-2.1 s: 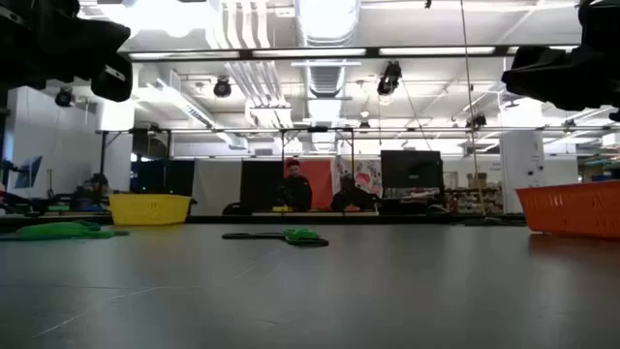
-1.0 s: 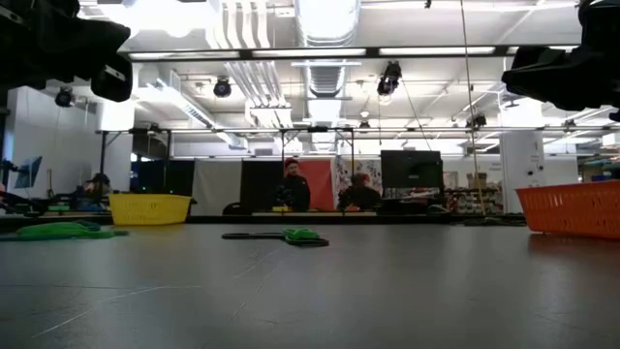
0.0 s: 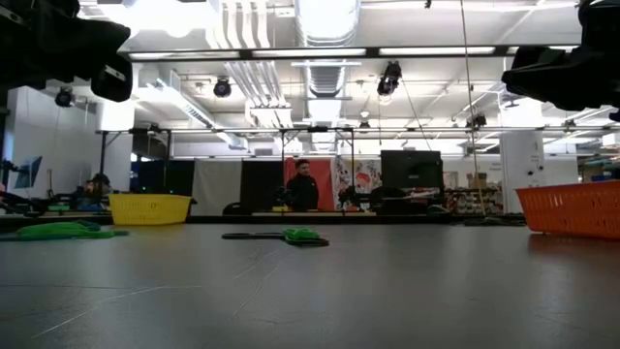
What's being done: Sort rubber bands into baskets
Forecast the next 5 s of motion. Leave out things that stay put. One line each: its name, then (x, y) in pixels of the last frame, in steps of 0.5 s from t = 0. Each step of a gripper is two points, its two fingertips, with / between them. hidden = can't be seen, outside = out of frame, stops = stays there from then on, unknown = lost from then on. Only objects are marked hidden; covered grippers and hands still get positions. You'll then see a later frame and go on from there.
black rubber band: (275, 238) (275, 238) (275, 238) (275, 238) (275, 238) (275, 238) (275, 238) (275, 238) (276, 238) (278, 230) (276, 200)
left gripper: (130, 33)/(128, 29) (119, 20)/(117, 17) (109, 8)/(106, 5) (119, 2)/(115, 0) (187, 41)/(184, 36) (245, 77)/(244, 65) (261, 119)/(261, 93) (260, 200)/(249, 195) (253, 237)/(243, 236) (251, 221)/(246, 219) (248, 170)/(244, 167)

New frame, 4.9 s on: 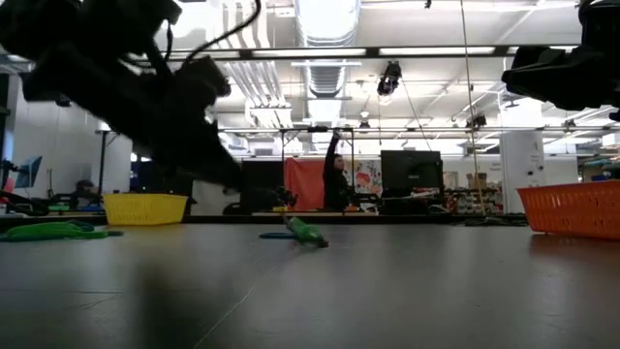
black rubber band: (280, 214) (262, 142) (227, 122) (194, 134) (161, 145) (141, 158) (141, 176) (145, 191) hidden hidden hidden
left gripper: (247, 189)/(243, 186) (250, 94)/(247, 90) (221, 83)/(218, 81) (192, 101)/(189, 99) (164, 119)/(160, 117) (143, 127)/(139, 126) (141, 148)/(137, 147) (147, 177)/(144, 176) (155, 200)/(151, 199) (155, 212)/(151, 211) (158, 212)/(148, 211)

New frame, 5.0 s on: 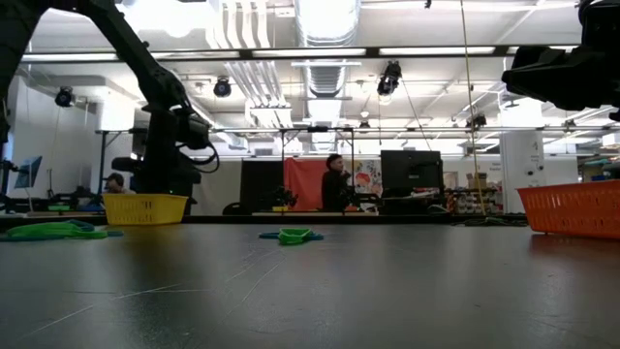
left gripper: (158, 212)/(148, 211) (161, 205)/(143, 204) (169, 183)/(148, 182) (196, 138)/(180, 141) (152, 111)/(143, 114) (65, 126)/(56, 125) (57, 122)/(48, 126) (127, 88)/(119, 95) (226, 101)/(219, 113) (286, 118)/(279, 134) (273, 139)/(268, 150)
right gripper: (502, 79)/(504, 75) (502, 79)/(504, 75) (502, 79)/(504, 75) (502, 79)/(504, 75) (502, 79)/(504, 75) (502, 79)/(504, 75) (502, 79)/(504, 75) (502, 79)/(504, 75) (502, 78)/(504, 74) (494, 76)/(496, 71) (473, 81)/(476, 75)

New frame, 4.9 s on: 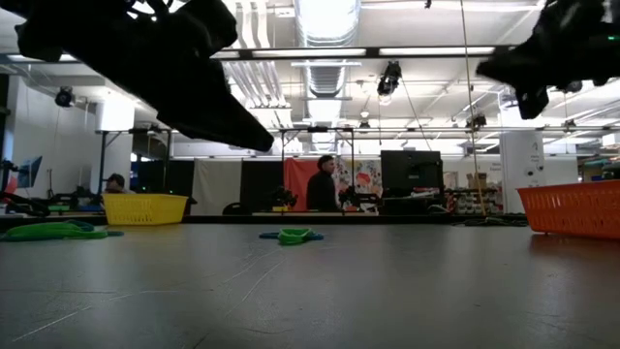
black rubber band: (475, 223) (475, 223) (475, 223) (475, 223) (475, 223) (474, 223) (473, 222) (473, 222) (432, 199) (404, 171) (399, 165)
black rubber band: (496, 222) (496, 222) (496, 222) (496, 222) (496, 222) (496, 222) (496, 222) (496, 222) (459, 219) (419, 212) (406, 214)
left gripper: (273, 140)/(267, 150) (275, 138)/(268, 148) (273, 140)/(268, 151) (273, 141)/(267, 152) (273, 142)/(267, 152) (263, 133)/(258, 142) (249, 120)/(244, 127) (234, 107)/(230, 112) (216, 90)/(212, 96) (231, 95)/(225, 101) (288, 113)/(282, 120)
right gripper: (476, 72)/(480, 66) (458, 141)/(456, 138) (447, 186)/(443, 184) (456, 216)/(451, 214) (460, 224)/(455, 222) (460, 226)/(456, 224) (459, 226)/(455, 225) (457, 226)/(454, 225) (422, 182)/(419, 181) (400, 145)/(397, 142) (397, 137)/(394, 134)

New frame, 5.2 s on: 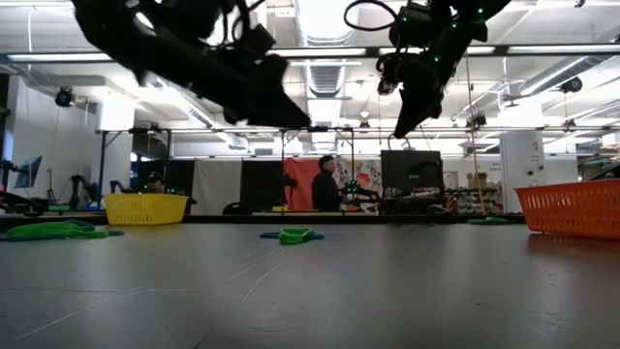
black rubber band: (400, 167) (382, 142) (378, 139) (378, 138) (377, 135) (380, 135) (374, 133) (336, 131) (307, 163) (298, 219) (308, 226)
left gripper: (311, 120)/(305, 127) (333, 146)/(327, 149) (366, 135)/(362, 140) (380, 117)/(371, 124) (387, 108)/(375, 118) (382, 113)/(374, 120) (366, 136)/(361, 138) (307, 170)/(302, 171) (264, 180)/(257, 182) (246, 174)/(239, 175) (271, 176)/(264, 177)
right gripper: (398, 139)/(394, 136) (379, 113)/(376, 111) (374, 110)/(371, 107) (378, 108)/(375, 105) (377, 105)/(374, 102) (376, 106)/(373, 103) (371, 104)/(368, 101) (336, 100)/(333, 96) (309, 141)/(306, 138) (300, 213)/(297, 210) (304, 219)/(301, 216)

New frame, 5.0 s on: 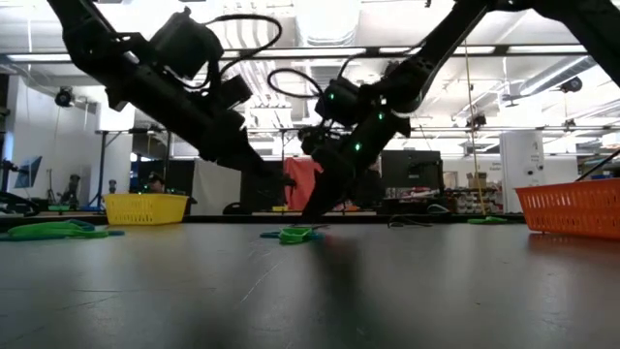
black rubber band: (308, 226) (310, 226) (310, 226) (310, 226) (311, 226) (306, 223) (260, 182) (191, 184) (159, 184) (153, 187) (155, 197)
left gripper: (271, 176)/(264, 177) (292, 149)/(286, 152) (300, 192)/(292, 193) (318, 226)/(302, 226) (316, 228)/(311, 228) (301, 216)/(297, 216) (262, 152)/(258, 153) (195, 153)/(191, 153) (164, 157)/(160, 157) (156, 159)/(152, 159) (157, 175)/(153, 175)
right gripper: (304, 219)/(301, 216) (322, 196)/(315, 189) (341, 165)/(337, 159) (341, 123)/(338, 117) (349, 139)/(344, 132) (347, 137)/(342, 131) (349, 140)/(344, 134) stops

